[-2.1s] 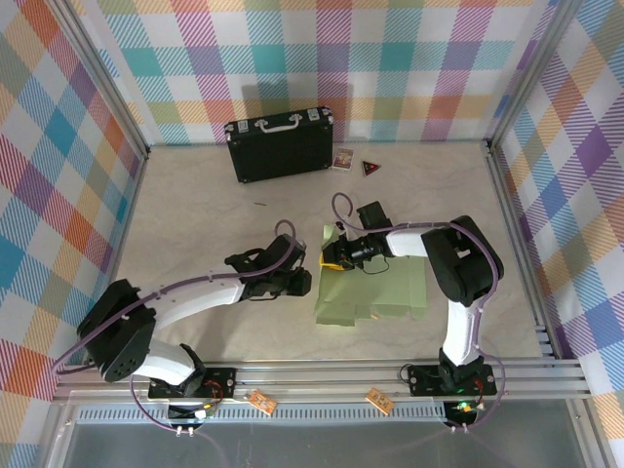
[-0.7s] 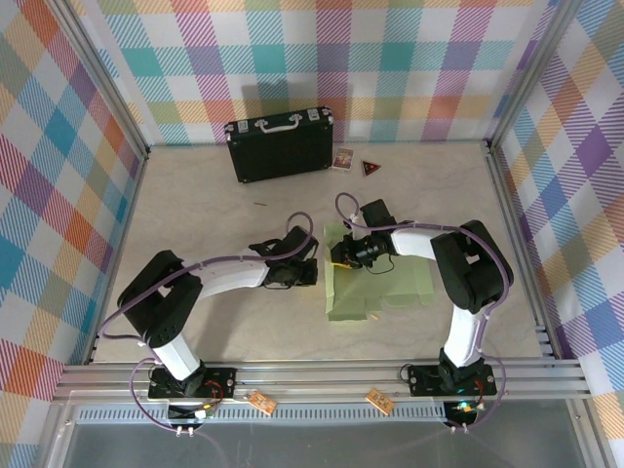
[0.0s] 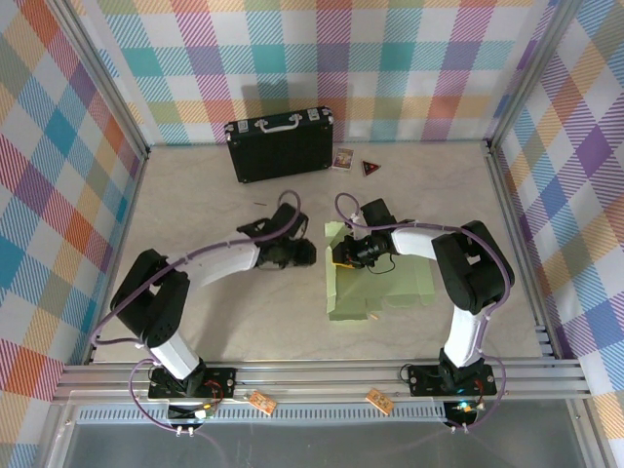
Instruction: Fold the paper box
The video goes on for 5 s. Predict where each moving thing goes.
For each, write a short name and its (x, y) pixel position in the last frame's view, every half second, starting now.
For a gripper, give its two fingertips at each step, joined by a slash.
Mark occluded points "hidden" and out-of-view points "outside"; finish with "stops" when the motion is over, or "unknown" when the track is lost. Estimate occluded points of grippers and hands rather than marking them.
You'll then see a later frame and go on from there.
light green paper box blank: (377, 271) (382, 270) (382, 269) (381, 268) (381, 267) (380, 267) (376, 267) (370, 268) (364, 269) stops
robot's left gripper: (303, 257)/(311, 257) (317, 241)/(328, 242) (300, 252)/(311, 250) (317, 243)/(330, 243) (325, 242)/(329, 242) (326, 240)/(326, 240) (321, 240)/(322, 240) (318, 241)/(318, 241) (319, 242)/(327, 241) (327, 240)/(333, 238) (326, 243)/(331, 242)
robot's right gripper: (334, 262)/(338, 263) (332, 262)/(342, 265) (335, 251)/(350, 254) (344, 261)/(356, 264) (342, 260)/(354, 262) (342, 259)/(354, 262) (345, 265)/(359, 268) (345, 278)/(347, 279) stops

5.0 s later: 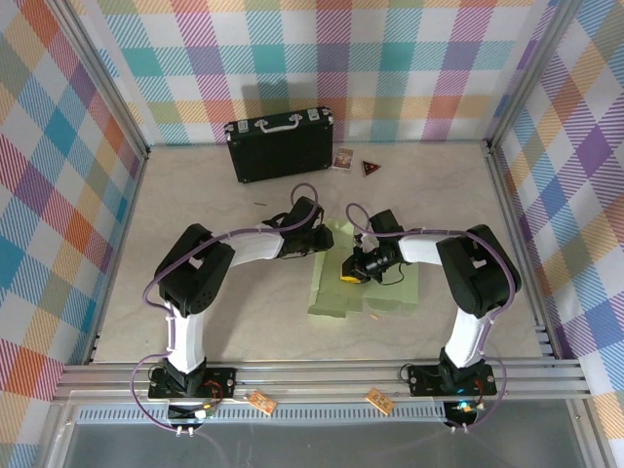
light green paper box blank: (364, 270) (363, 271) (361, 271) (359, 271) (360, 271) (363, 270) (366, 269) (366, 271) (366, 275) (370, 284) (373, 287)
robot's left gripper: (325, 244)/(331, 242) (317, 252)/(325, 251) (313, 255)/(319, 255) (291, 270)/(293, 270) (295, 273)/(295, 273) (312, 263)/(312, 263) (323, 252)/(323, 252) (330, 251)/(330, 251) (333, 251)/(333, 251) (337, 258)/(337, 258) (337, 259)/(337, 259)
robot's right gripper: (341, 278)/(343, 279) (341, 278)/(343, 279) (341, 277)/(343, 278) (341, 277)/(343, 278) (341, 276)/(343, 278) (341, 276)/(343, 277) (341, 276)/(344, 277) (341, 275)/(344, 276) (343, 276)/(345, 277) (351, 247)/(353, 248) (347, 249)/(348, 249)

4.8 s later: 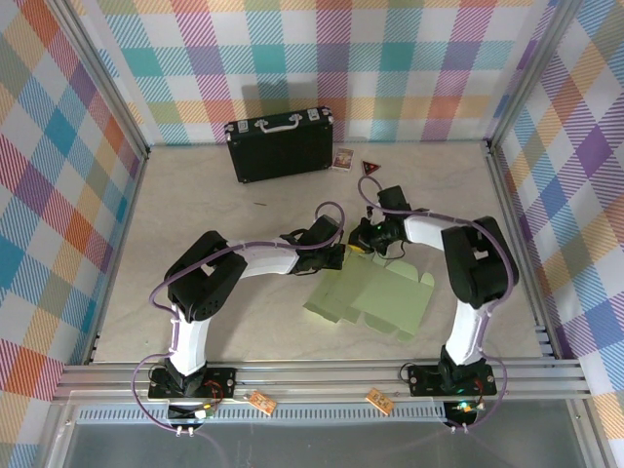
light green paper box blank: (371, 290) (375, 283) (382, 278) (383, 286) (385, 290) (390, 295) (389, 294) (380, 290) (370, 287) (362, 288) (354, 289)
robot's left gripper: (337, 258)/(337, 258) (330, 265)/(330, 265) (328, 282)/(328, 282) (331, 281)/(331, 281) (331, 281)/(331, 281) (300, 281)/(315, 283) (328, 256)/(345, 261) (336, 269)/(340, 270) (320, 271)/(320, 271) (313, 271)/(313, 271) (309, 270)/(309, 270)
robot's right gripper: (349, 245)/(350, 246) (347, 249)/(347, 249) (346, 248)/(347, 249) (350, 246)/(352, 247) (344, 256)/(345, 257) (344, 227)/(361, 233) (369, 264)/(379, 268) (371, 264)/(380, 267) (370, 219)/(392, 225) (360, 233)/(380, 237) (351, 243)/(364, 245)

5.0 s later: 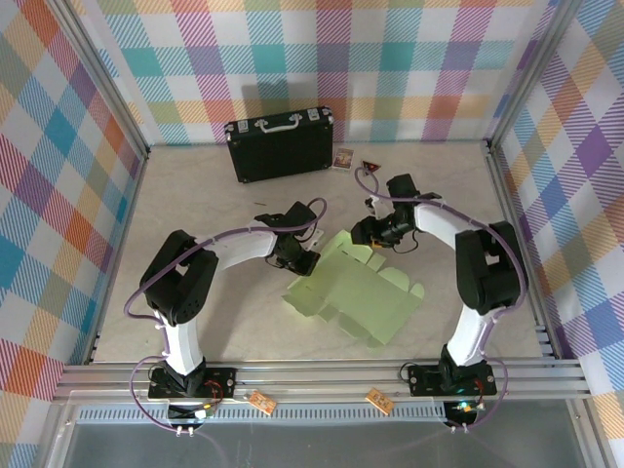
light green paper box blank: (354, 289) (354, 291) (351, 293) (345, 292) (352, 273) (350, 275) (346, 274) (346, 281) (345, 284) (341, 277) (335, 263)
robot's left gripper: (309, 270)/(309, 270) (308, 271)/(308, 271) (304, 274)/(304, 274) (300, 269)/(300, 269) (301, 267)/(301, 267) (300, 268)/(300, 268) (298, 268)/(298, 269) (298, 269)/(298, 269) (297, 269)/(297, 269) (292, 269)/(292, 269) (279, 261)/(280, 261)
robot's right gripper: (351, 243)/(363, 244) (348, 248)/(365, 248) (356, 246)/(359, 246) (358, 242)/(360, 242) (359, 247)/(380, 246) (351, 246)/(367, 249) (343, 250)/(356, 251) (339, 263)/(349, 263) (342, 267)/(350, 268) (340, 264)/(347, 267) (330, 235)/(339, 236)

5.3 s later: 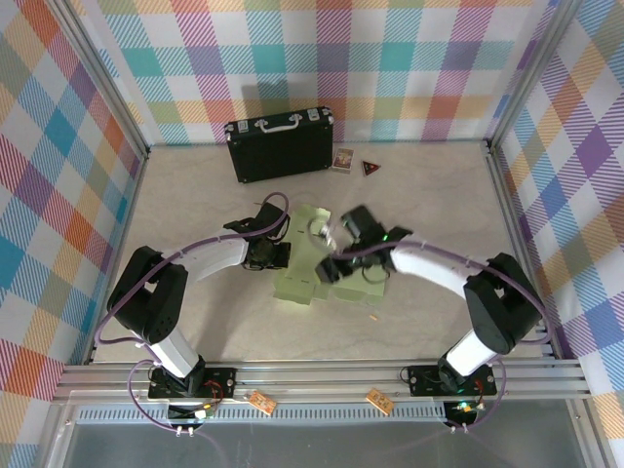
robot's right gripper: (318, 275)/(331, 264) (322, 305)/(330, 283) (321, 299)/(328, 277) (324, 276)/(335, 258) (324, 267)/(335, 250) (327, 269)/(339, 255) (327, 270)/(342, 257) (329, 248)/(348, 239) (327, 293)/(327, 292) (327, 283)/(327, 283) (325, 285)/(325, 285)

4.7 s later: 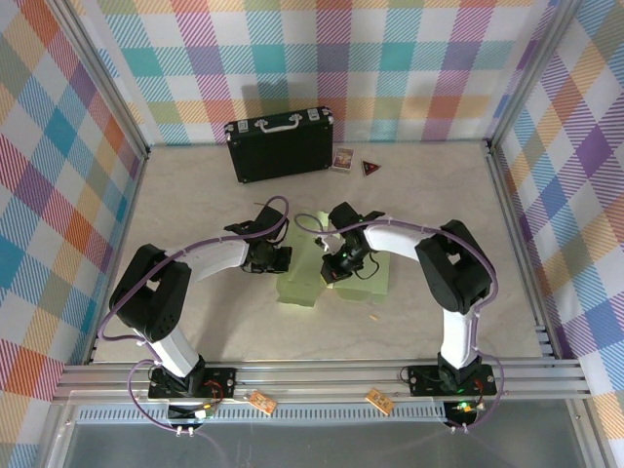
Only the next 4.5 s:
robot's left gripper: (282, 266)/(282, 266) (282, 266)/(282, 266) (282, 267)/(282, 267) (282, 267)/(282, 267) (282, 267)/(282, 267) (283, 267)/(283, 267) (284, 267)/(284, 267) (285, 259)/(293, 259) (267, 270)/(281, 269) (266, 285)/(283, 281)
robot's right gripper: (325, 282)/(326, 282) (325, 285)/(325, 285) (320, 286)/(320, 286) (320, 289)/(320, 289) (327, 289)/(327, 289) (323, 277)/(327, 276) (337, 243)/(354, 237) (351, 231)/(372, 227) (336, 225)/(354, 219) (320, 208)/(336, 196)

